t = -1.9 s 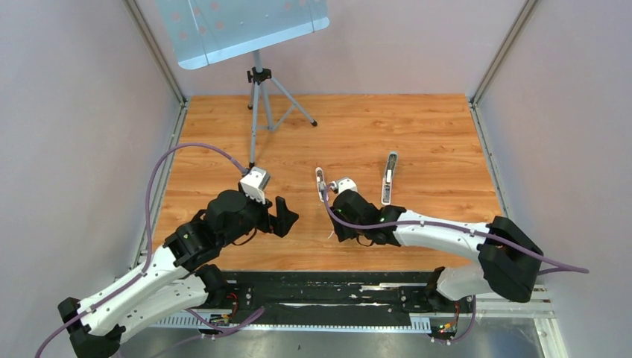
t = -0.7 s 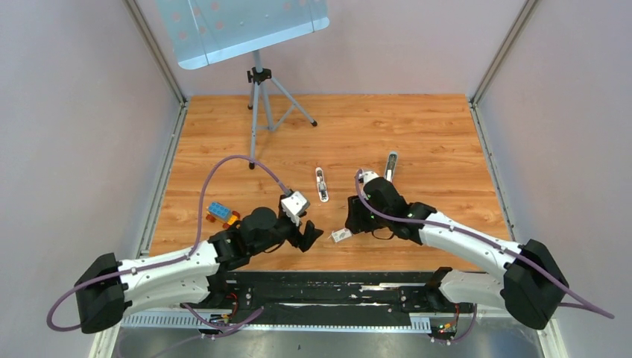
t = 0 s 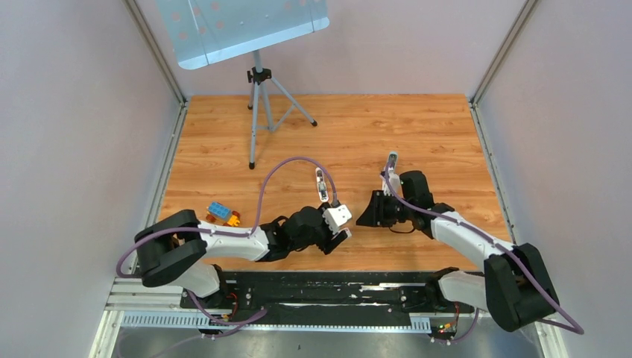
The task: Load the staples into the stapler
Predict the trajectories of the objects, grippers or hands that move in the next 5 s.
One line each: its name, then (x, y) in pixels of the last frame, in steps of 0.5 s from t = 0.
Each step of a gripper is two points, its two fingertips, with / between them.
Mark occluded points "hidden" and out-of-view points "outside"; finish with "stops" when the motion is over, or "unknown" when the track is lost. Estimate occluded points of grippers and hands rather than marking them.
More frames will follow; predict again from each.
robot's left gripper: (334, 221)/(344, 239) (337, 230)/(345, 245) (341, 232)/(346, 243) (343, 232)/(348, 242) (344, 233)/(348, 241) (344, 233)/(348, 241) (343, 231)/(348, 242) (334, 229)/(342, 245) (327, 233)/(334, 251) (327, 237)/(332, 248) (326, 238)/(329, 246)
robot's right gripper: (357, 222)/(362, 222) (351, 228)/(355, 229) (349, 231)/(352, 232) (347, 230)/(350, 231) (345, 231)/(348, 232) stops

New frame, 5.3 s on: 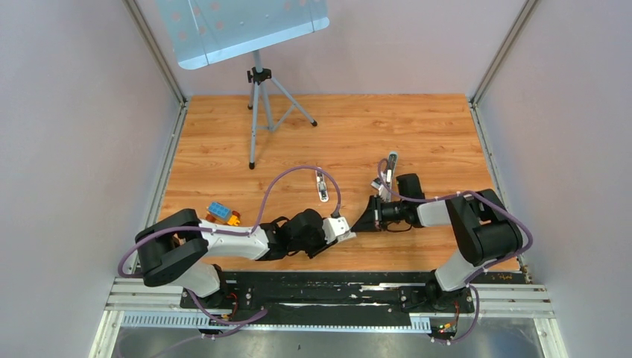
white staple box sleeve: (347, 235) (358, 234) stops
robot's left gripper: (325, 238)/(328, 246) (320, 235)/(325, 245) (310, 217)/(316, 222) (305, 230)/(310, 232) (314, 232)/(317, 232) (318, 236)/(320, 236) (319, 237)/(322, 237) (322, 238)/(324, 238) stops
robot's right gripper: (352, 229)/(352, 229) (366, 229)/(366, 229) (371, 221)/(378, 223) (340, 231)/(347, 229) (325, 238)/(331, 236) (324, 235)/(329, 233) (325, 237)/(330, 235) (325, 237)/(329, 236) (326, 234)/(330, 232) (332, 235)/(336, 234) (330, 239)/(334, 238)

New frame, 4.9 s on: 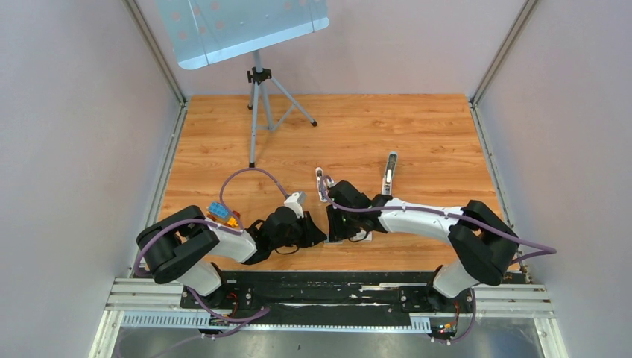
robot's left gripper: (324, 236)/(326, 236) (324, 236)/(325, 236) (321, 237)/(324, 237) (309, 227)/(313, 227) (294, 224)/(299, 224) (289, 224)/(295, 223) (288, 225)/(295, 225) (275, 214)/(290, 213) (241, 192)/(270, 195) (229, 198)/(259, 202) (222, 198)/(252, 201)
robot's right gripper: (330, 239)/(334, 238) (330, 238)/(334, 237) (332, 238)/(334, 237) (330, 232)/(332, 231) (317, 222)/(318, 222) (311, 225)/(313, 225) (317, 223)/(321, 223) (319, 218)/(325, 216) (309, 222)/(318, 218) (311, 225)/(318, 221) (313, 225)/(318, 223)

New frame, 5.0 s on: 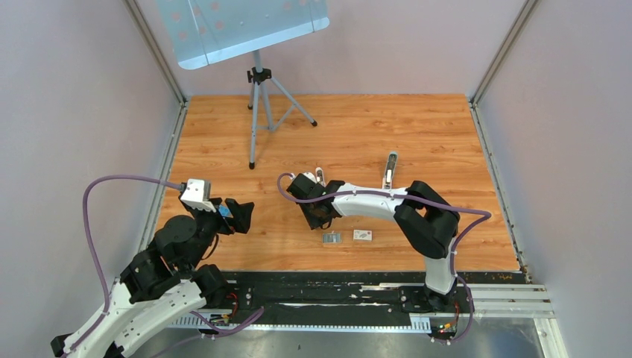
robot's right gripper: (313, 225)/(318, 223) (314, 223)/(317, 221) (354, 199)/(357, 198) (385, 193)/(388, 193) stops

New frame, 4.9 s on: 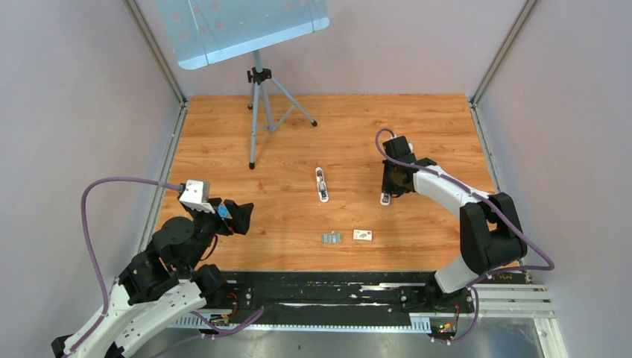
robot's left gripper: (222, 198)/(252, 202) (222, 198)/(252, 202) (221, 198)/(252, 202) (221, 198)/(251, 202) (221, 198)/(251, 202) (246, 196)/(274, 202) (312, 183)/(330, 189) (315, 170)/(331, 173) (322, 167)/(337, 170) (321, 172)/(335, 175) (312, 178)/(327, 182)
robot's right gripper: (386, 191)/(389, 191) (386, 191)/(389, 191) (386, 191)/(389, 191) (386, 191)/(390, 191) (386, 193)/(390, 193) (385, 192)/(392, 192) (383, 181)/(391, 182) (380, 173)/(390, 174) (388, 176)/(397, 176) (391, 182)/(397, 181) (392, 186)/(397, 184)

